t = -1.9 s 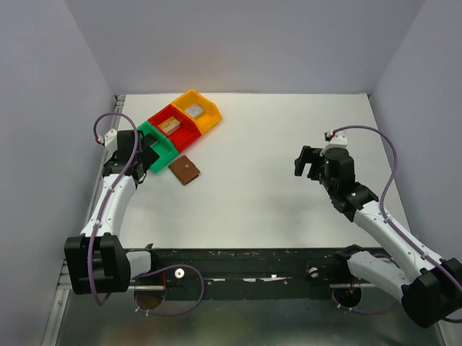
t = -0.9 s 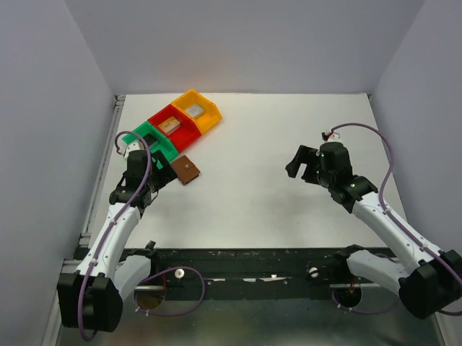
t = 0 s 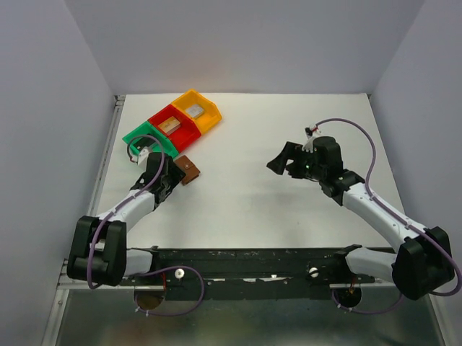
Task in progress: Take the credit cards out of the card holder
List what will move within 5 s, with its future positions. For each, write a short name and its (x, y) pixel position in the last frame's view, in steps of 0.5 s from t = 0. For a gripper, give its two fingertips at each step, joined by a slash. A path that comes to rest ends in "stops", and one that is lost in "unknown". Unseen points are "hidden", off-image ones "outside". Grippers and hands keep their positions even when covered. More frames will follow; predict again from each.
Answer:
brown leather card holder: (185, 170) (185, 170) (185, 170) (200, 174) (217, 179) (229, 180) (230, 180) stops
robot's left gripper: (172, 183)/(183, 170) (174, 178)/(185, 166) (177, 178)/(185, 170) (189, 178)/(195, 173) (208, 183)/(216, 180) (221, 182)/(231, 180) stops
robot's right gripper: (268, 164)/(286, 167) (255, 163)/(272, 164) (242, 158)/(259, 159) (236, 164)/(252, 165) (240, 180)/(255, 180) (244, 189)/(260, 189) (241, 186)/(254, 187) (239, 187)/(246, 188) (237, 183)/(244, 185) (237, 182)/(245, 185) (241, 183)/(241, 183)

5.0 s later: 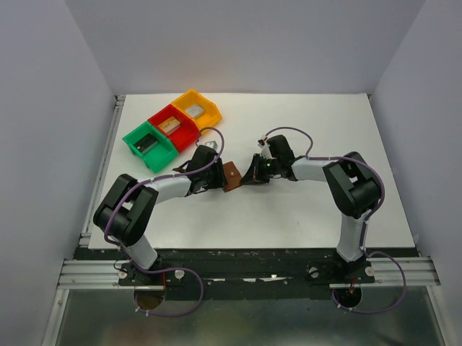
brown leather card holder: (230, 177) (235, 177) (235, 175) (235, 173) (234, 171) (234, 169) (232, 165) (232, 166) (232, 167) (234, 162) (243, 164)
robot's left gripper: (219, 184)/(228, 182) (211, 184)/(226, 180) (205, 175)/(222, 167) (221, 173)/(231, 170) (225, 172)/(232, 170) (225, 171)/(231, 169) (227, 168)/(230, 168) (226, 166)/(228, 167) (228, 168)/(228, 168) (230, 162)/(231, 162) (239, 165)/(239, 165)
robot's right gripper: (241, 183)/(241, 183) (243, 181)/(243, 181) (248, 177)/(248, 177) (245, 179)/(245, 179) (245, 178)/(245, 178) (246, 176)/(246, 176) (246, 174)/(246, 174) (248, 175)/(248, 175) (250, 177)/(251, 177) (256, 163)/(273, 157) (259, 161)/(282, 155)

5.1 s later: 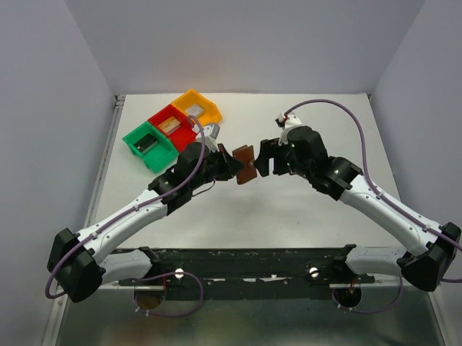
brown leather card holder: (245, 164) (244, 166) (243, 168) (243, 168) (242, 169) (242, 169) (242, 169) (241, 169) (240, 169) (230, 167) (234, 170)
robot's left gripper: (242, 164)/(242, 164) (241, 167)/(241, 167) (243, 167)/(243, 167) (242, 168)/(242, 168) (243, 169)/(243, 169) (242, 169)/(243, 169) (242, 169)/(242, 169) (241, 169)/(241, 169) (238, 168)/(238, 168) (229, 168)/(229, 168) (231, 171)/(231, 171)
robot's right gripper: (255, 163)/(275, 156) (249, 163)/(267, 158) (246, 166)/(262, 161) (246, 168)/(260, 164) (249, 168)/(254, 166) (251, 167)/(251, 167) (251, 167)/(251, 167) (251, 167)/(251, 167) (257, 164)/(257, 164) (259, 161)/(266, 158) (241, 176)/(250, 169)

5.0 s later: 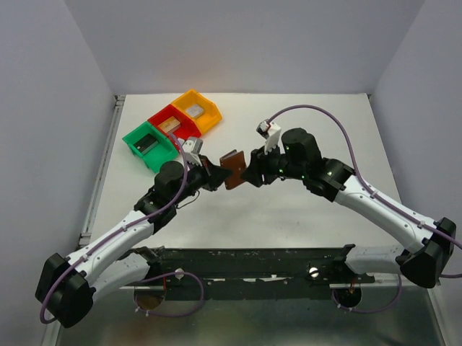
brown leather card holder: (234, 170) (239, 171) (238, 172) (238, 173) (239, 177) (241, 178) (252, 173) (268, 166) (284, 159) (270, 168) (262, 172)
robot's left gripper: (231, 171)/(231, 171) (234, 171)/(234, 171) (231, 172)/(231, 172) (232, 173)/(232, 173) (234, 175)/(234, 175) (235, 175)/(235, 175) (236, 164)/(232, 172) (205, 135)/(220, 136) (198, 157)/(217, 153) (245, 167)/(262, 172) (249, 167)/(257, 170)
robot's right gripper: (241, 176)/(250, 169) (245, 172)/(255, 166) (252, 166)/(263, 160) (249, 169)/(259, 160) (245, 173)/(253, 163) (240, 176)/(244, 167) (242, 175)/(242, 175) (260, 163)/(260, 163) (287, 155)/(287, 155) (274, 165)/(274, 165) (270, 168)/(270, 168)

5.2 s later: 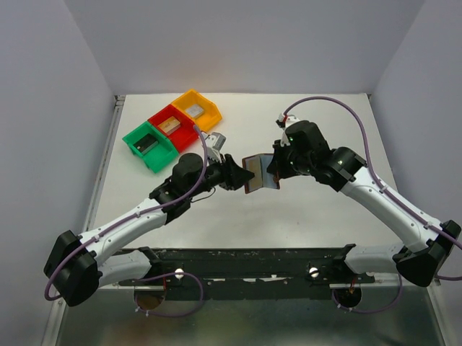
brown leather card holder: (261, 173) (253, 176) (242, 186) (240, 192) (239, 192) (238, 194) stops
robot's left gripper: (246, 171)/(254, 174) (244, 174)/(244, 174) (228, 180)/(231, 181) (230, 185)/(230, 185) (228, 189)/(228, 189) (219, 191)/(225, 189) (207, 186)/(218, 184) (226, 187)/(231, 186) (222, 197)/(224, 197) stops
robot's right gripper: (270, 168)/(270, 168) (266, 171)/(273, 169) (264, 177)/(286, 168) (249, 186)/(252, 185) (243, 188)/(243, 188) (243, 193)/(244, 193) (243, 194)/(245, 194) (243, 195)/(247, 195) (243, 194)/(246, 194) (236, 188)/(241, 188) (230, 191)/(235, 192)

